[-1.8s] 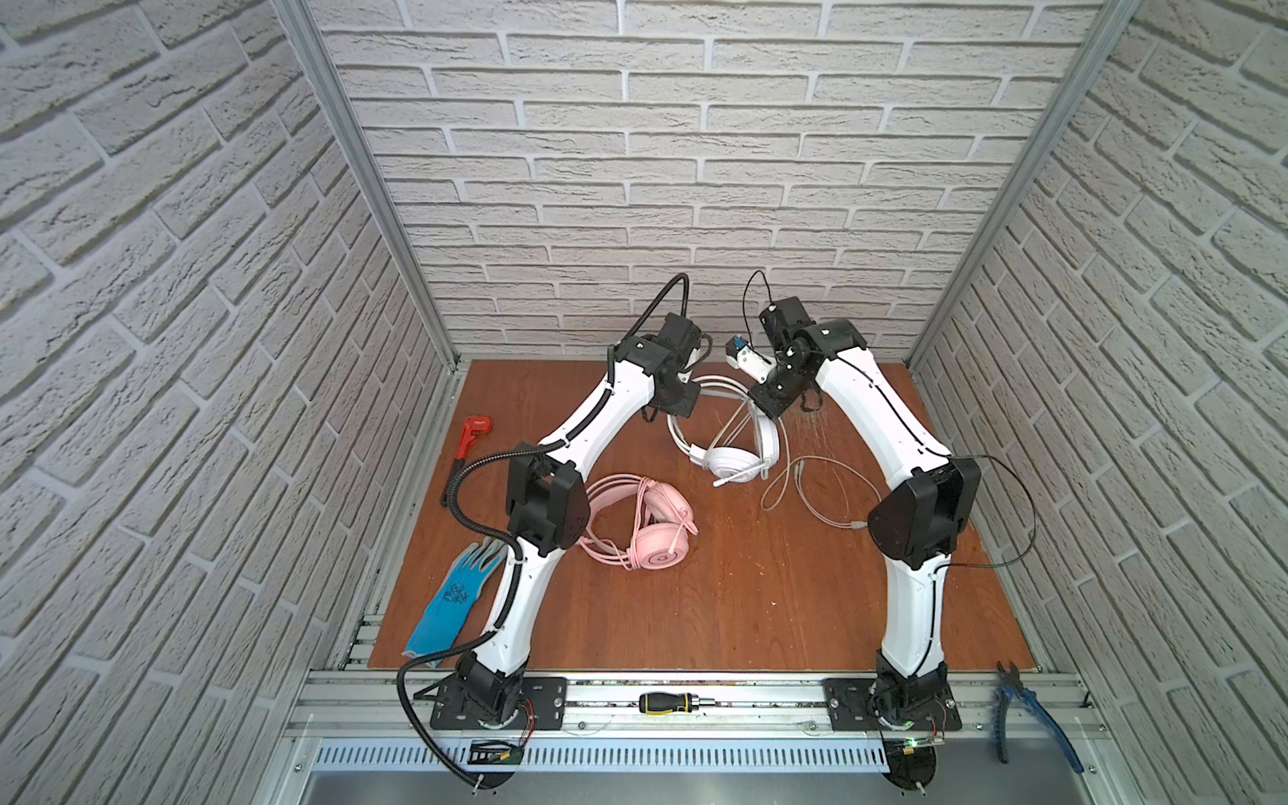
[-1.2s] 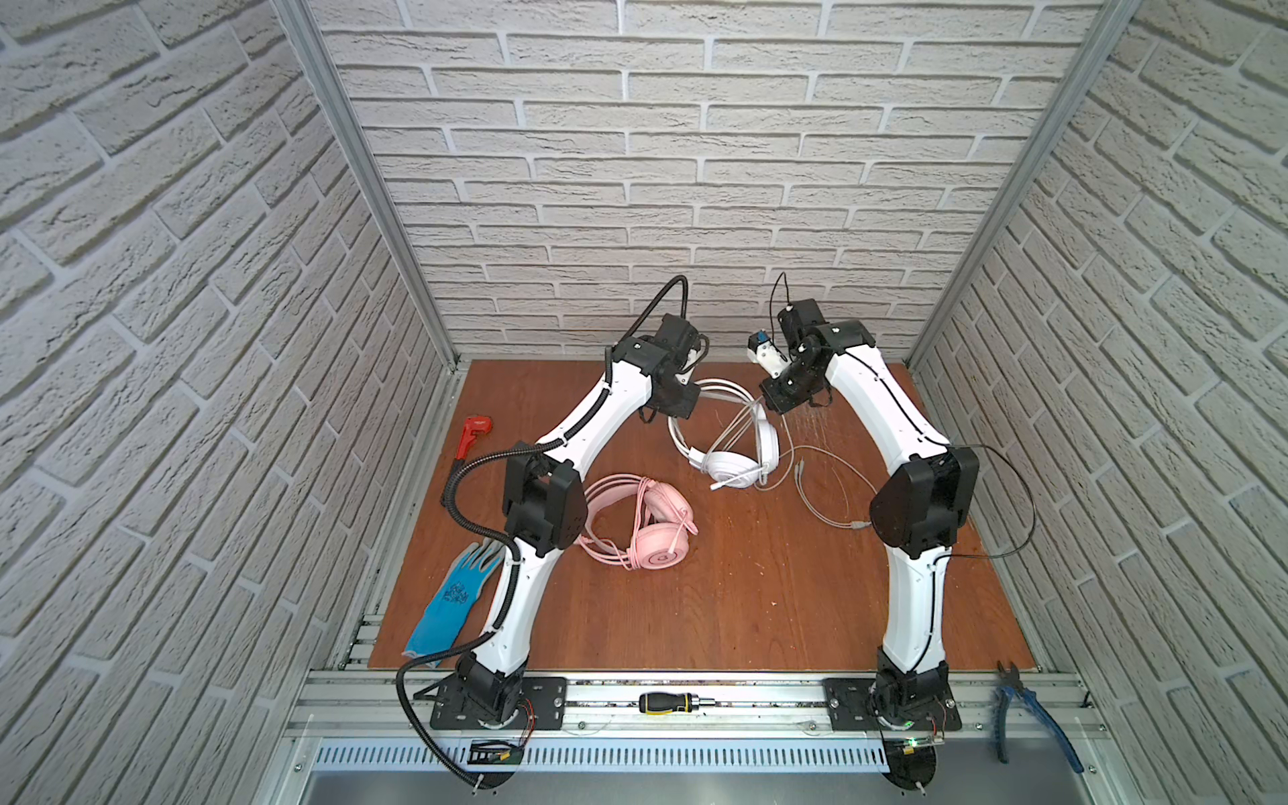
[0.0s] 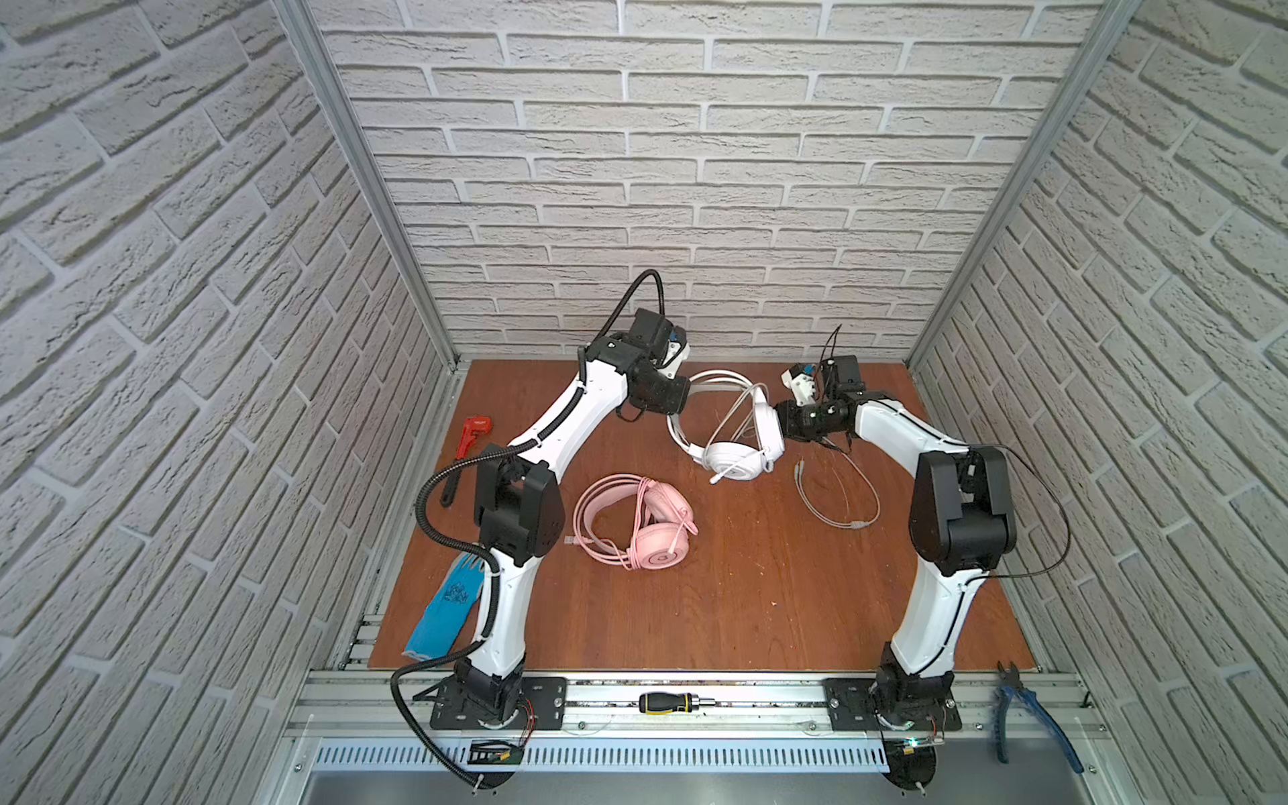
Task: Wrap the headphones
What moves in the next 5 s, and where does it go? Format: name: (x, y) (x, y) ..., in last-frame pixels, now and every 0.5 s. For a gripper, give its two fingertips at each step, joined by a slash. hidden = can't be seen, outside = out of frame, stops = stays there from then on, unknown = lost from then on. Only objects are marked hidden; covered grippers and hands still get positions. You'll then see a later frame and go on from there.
white headphones with cable: (728, 427) (735, 423) (735, 417) (738, 410) (742, 406) (747, 402) (748, 401) (746, 397) (742, 392) (739, 388) (727, 374)
robot's left gripper: (681, 407)/(683, 407) (686, 403)/(688, 403) (684, 402)/(686, 402) (689, 394)/(691, 394) (691, 392)/(693, 392) (699, 391)/(701, 391) (702, 391)/(704, 391) (698, 386)/(700, 386) (691, 389)/(693, 389) (689, 385)/(691, 385) (676, 380)/(678, 379)
robot's right gripper: (760, 425)/(772, 429) (750, 420)/(762, 424) (757, 416)/(773, 418) (753, 417)/(766, 419) (754, 409)/(759, 409) (749, 412)/(759, 414) (755, 417)/(765, 419) (765, 445)/(766, 446) (784, 475)/(800, 476) (793, 495)/(809, 496) (799, 501)/(802, 501)

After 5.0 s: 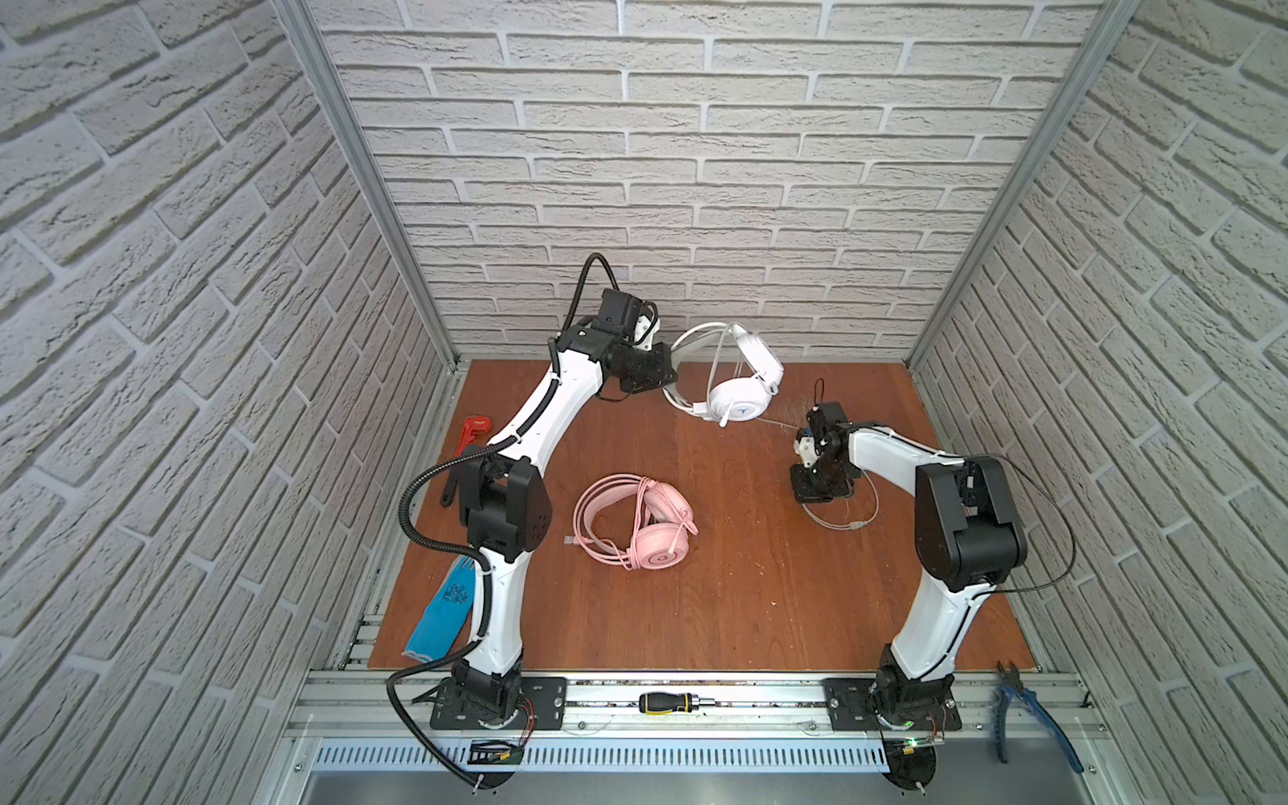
white headphones with cable: (727, 374) (717, 362) (711, 375) (706, 387) (708, 399) (708, 400) (713, 399) (728, 412) (729, 426) stops
robot's left gripper: (676, 380)/(678, 379) (662, 373)/(664, 372) (651, 377)/(653, 376) (650, 396)/(652, 396) (655, 407)/(657, 406) (655, 410)/(657, 409) (659, 400)/(661, 399) (673, 411)/(675, 411) (676, 426)/(678, 426) (681, 422)/(683, 422) (688, 419)/(690, 419)
robot's right gripper: (799, 501)/(802, 501) (780, 491)/(782, 491) (759, 475)/(760, 475) (733, 413)/(733, 413) (731, 330)/(732, 329) (730, 326)/(730, 326) (720, 357)/(721, 357) (713, 344)/(714, 344) (746, 327)/(747, 327) (773, 341)/(774, 341) (805, 376)/(806, 376)

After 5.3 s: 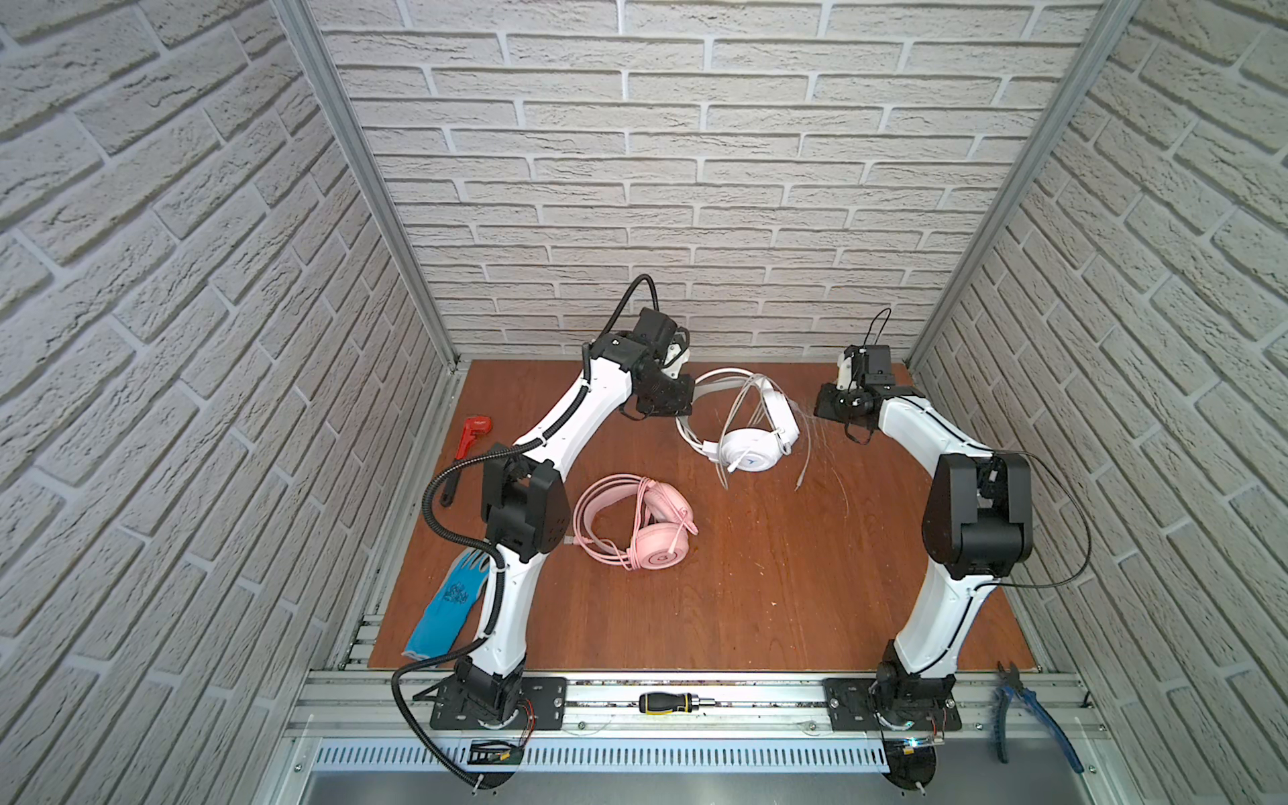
white headphones with cable: (741, 421) (727, 405) (727, 411) (729, 419) (732, 423) (732, 429) (732, 429) (728, 422) (718, 417) (711, 413) (709, 408)
robot's left gripper: (688, 412)/(691, 412) (677, 403)/(679, 403) (678, 407)/(680, 406) (681, 412)/(683, 412) (685, 415)/(687, 415) (686, 419)/(688, 419) (686, 420)/(688, 420) (680, 411)/(682, 411) (667, 405)/(669, 405) (651, 407)/(653, 407) (650, 408)/(653, 408)
robot's right gripper: (822, 404)/(823, 404) (838, 444)/(844, 445) (819, 437)/(842, 442) (774, 438)/(800, 434) (757, 412)/(780, 407) (760, 401)/(762, 401) (776, 410)/(778, 410) (779, 428)/(781, 429) (779, 409)/(795, 411) (798, 391)/(799, 391) (733, 426)/(734, 426)

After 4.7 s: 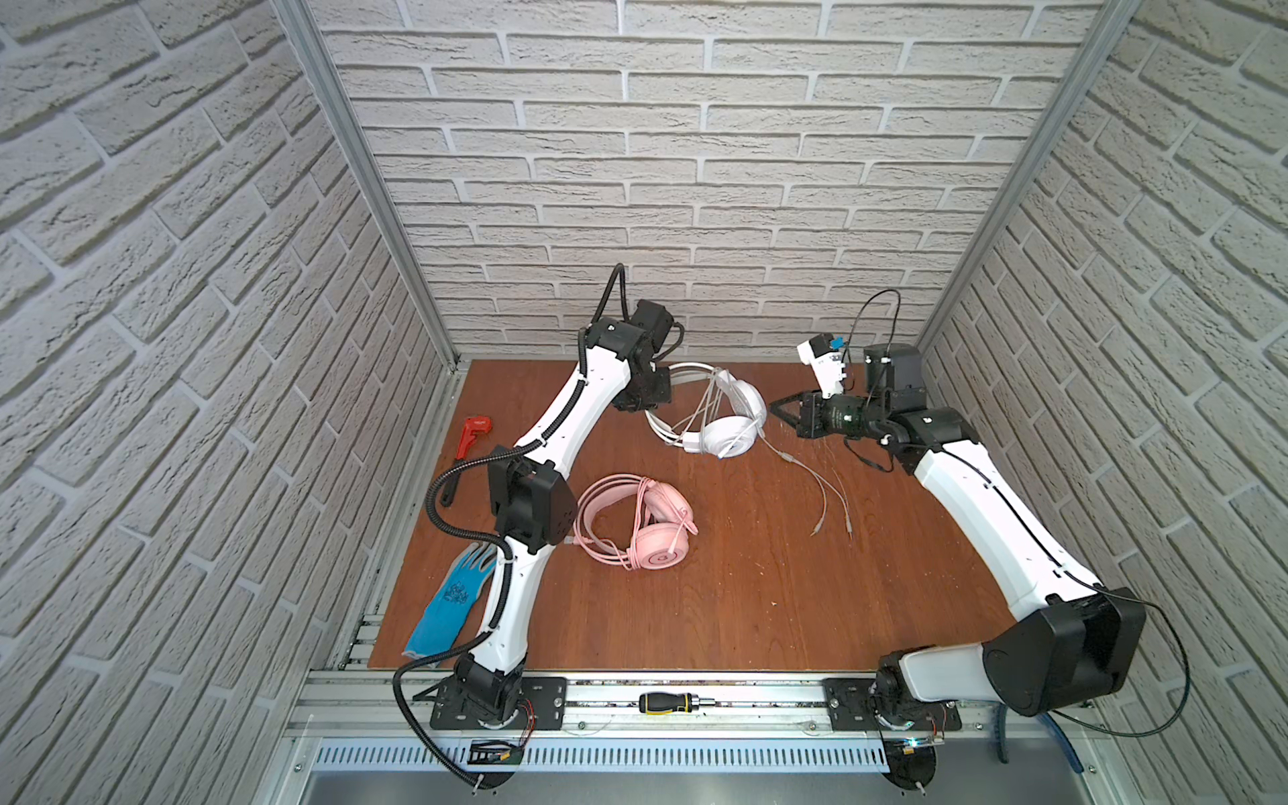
robot's right gripper: (772, 406)/(773, 406) (710, 433)/(711, 432) (671, 446)/(673, 445) (678, 435)/(680, 435) (686, 440)/(687, 440) (670, 435)/(671, 435) (696, 442)/(698, 442) (690, 429)/(692, 428) (767, 390)/(779, 388) (795, 412)/(820, 414) (767, 438)/(797, 441)

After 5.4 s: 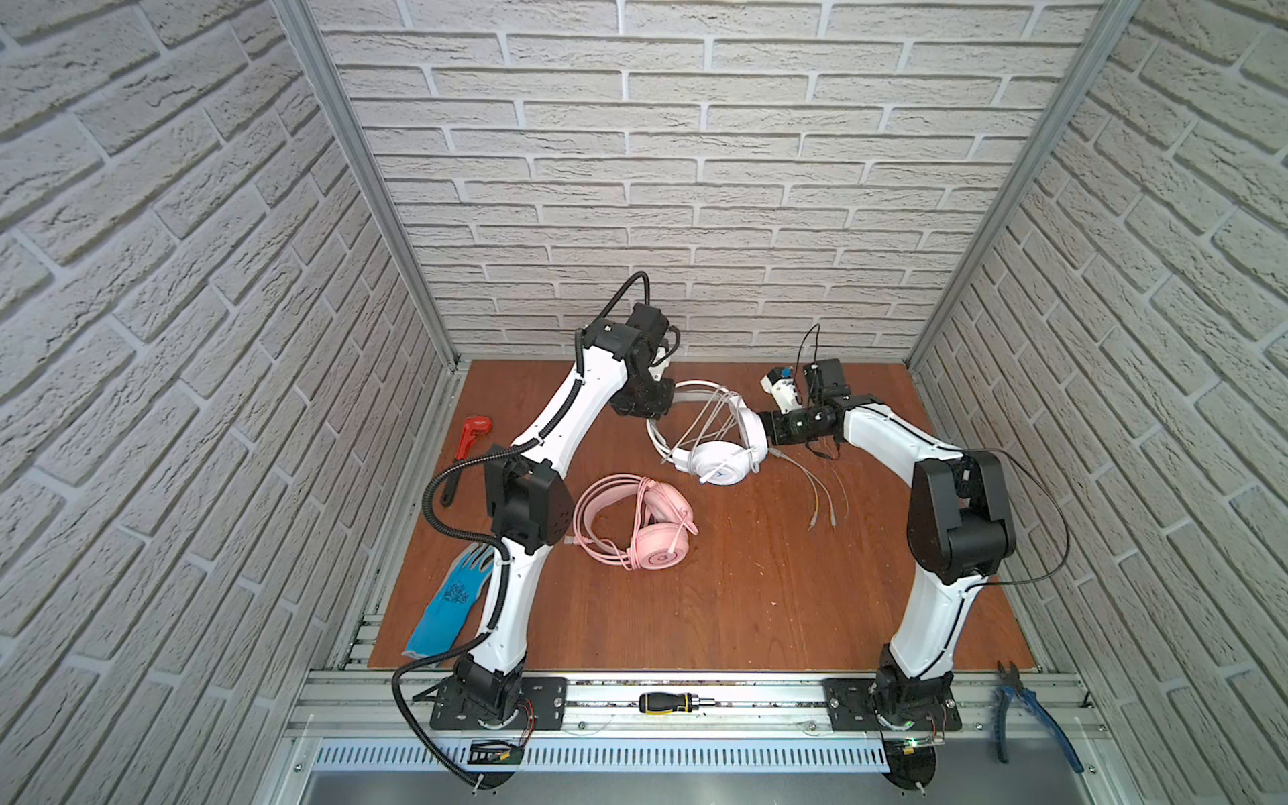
robot's right gripper: (743, 434)/(771, 431) (732, 432)/(758, 430) (738, 438)/(760, 438) (748, 448)/(767, 449) (763, 465)/(787, 465) (768, 473)/(802, 471) (771, 480)/(809, 477) (782, 472)/(822, 469) (811, 510)/(844, 510) (820, 521)/(832, 522) (832, 538)/(833, 538)

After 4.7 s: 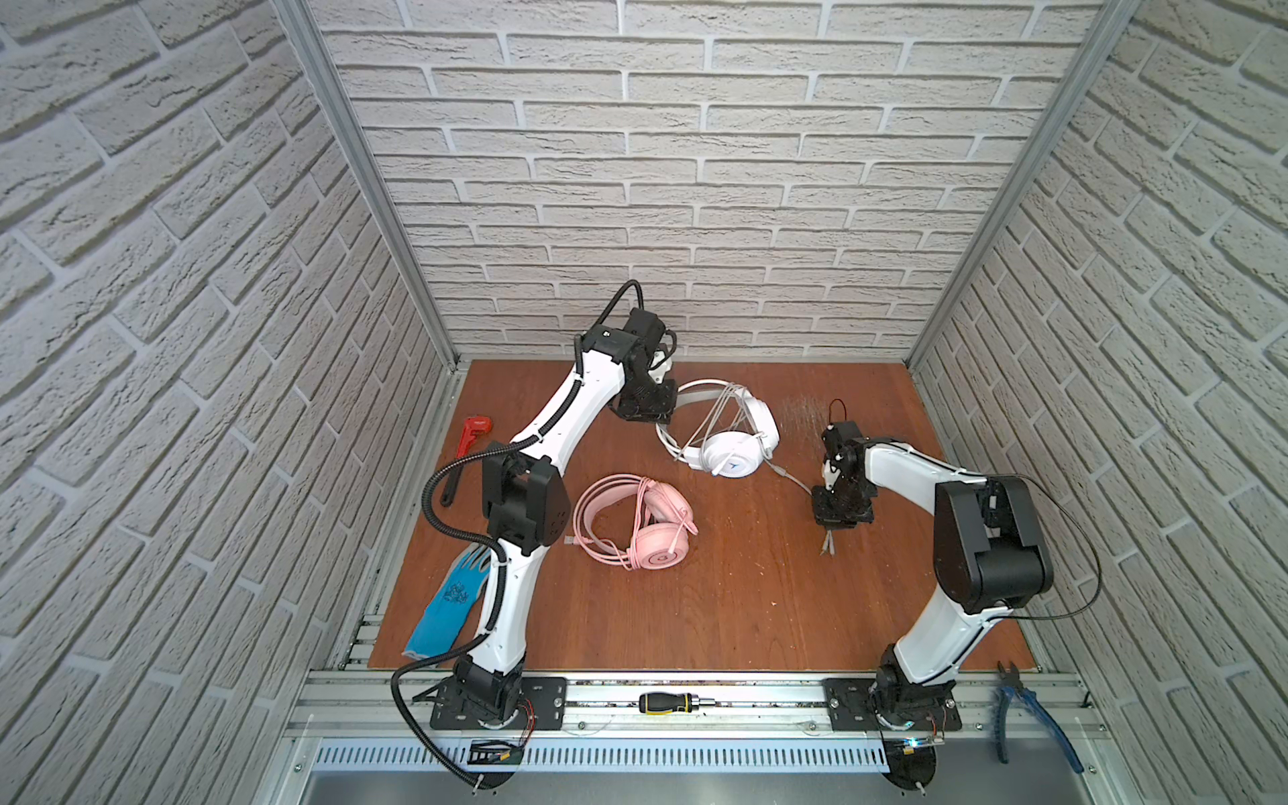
white headphones with cable: (722, 429) (727, 415) (722, 401) (719, 404) (715, 423) (723, 437) (729, 451) (739, 455) (741, 455) (741, 455) (761, 460)
robot's left gripper: (667, 422)/(669, 422) (670, 418)/(672, 417) (668, 407)/(670, 407) (657, 412)/(659, 411) (659, 426)/(662, 425) (670, 435)/(672, 435) (676, 439)/(678, 439) (685, 441)/(687, 441) (686, 440)/(688, 440) (683, 448)/(685, 448) (698, 457)/(701, 456)
robot's right gripper: (827, 528)/(832, 528) (826, 534)/(828, 534) (795, 524)/(797, 524) (780, 517)/(781, 515) (761, 493)/(762, 491) (753, 454)/(753, 452) (764, 423)/(764, 422) (766, 415)/(767, 414) (766, 417)/(771, 408) (779, 428)/(804, 404) (819, 413)/(867, 402)

